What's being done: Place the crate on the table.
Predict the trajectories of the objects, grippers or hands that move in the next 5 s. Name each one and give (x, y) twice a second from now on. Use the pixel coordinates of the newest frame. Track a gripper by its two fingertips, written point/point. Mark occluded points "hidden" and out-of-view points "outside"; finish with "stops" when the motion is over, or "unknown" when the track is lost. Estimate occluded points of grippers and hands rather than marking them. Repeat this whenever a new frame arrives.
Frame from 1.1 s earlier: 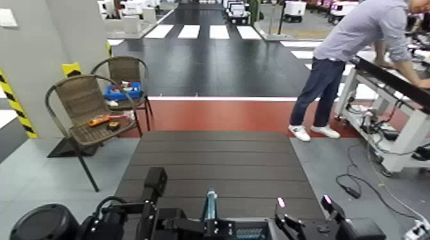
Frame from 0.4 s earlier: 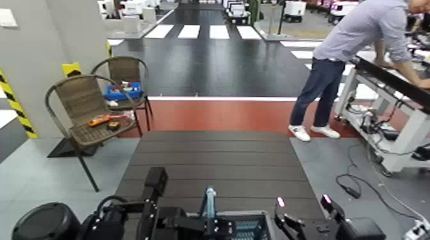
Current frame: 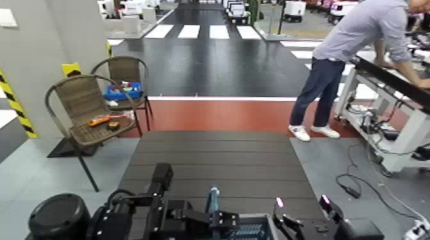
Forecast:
blue plastic crate with handle: (218, 235) (218, 225) (218, 219) (220, 212) (221, 208) stops
robot's left gripper: (236, 224)/(236, 223) (237, 204)/(237, 204) (238, 192)/(238, 191) (240, 180)/(240, 180) (241, 173)/(241, 173) (239, 169)/(239, 169) (236, 172)/(236, 172) (233, 174)/(235, 171) (224, 173)/(229, 162) (212, 164)/(220, 156) (179, 146)/(195, 145)
robot's right gripper: (279, 208)/(323, 203) (278, 207)/(322, 202) (276, 206)/(320, 201) (275, 205)/(318, 200) stops

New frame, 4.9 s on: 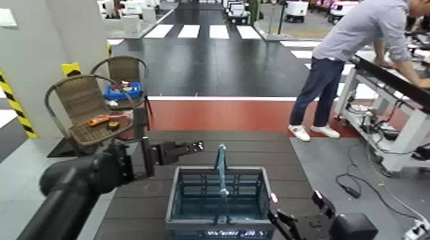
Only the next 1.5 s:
robot's left gripper: (185, 148)/(200, 145) (154, 145)/(177, 147) (132, 163)/(162, 166) (116, 187)/(152, 190)

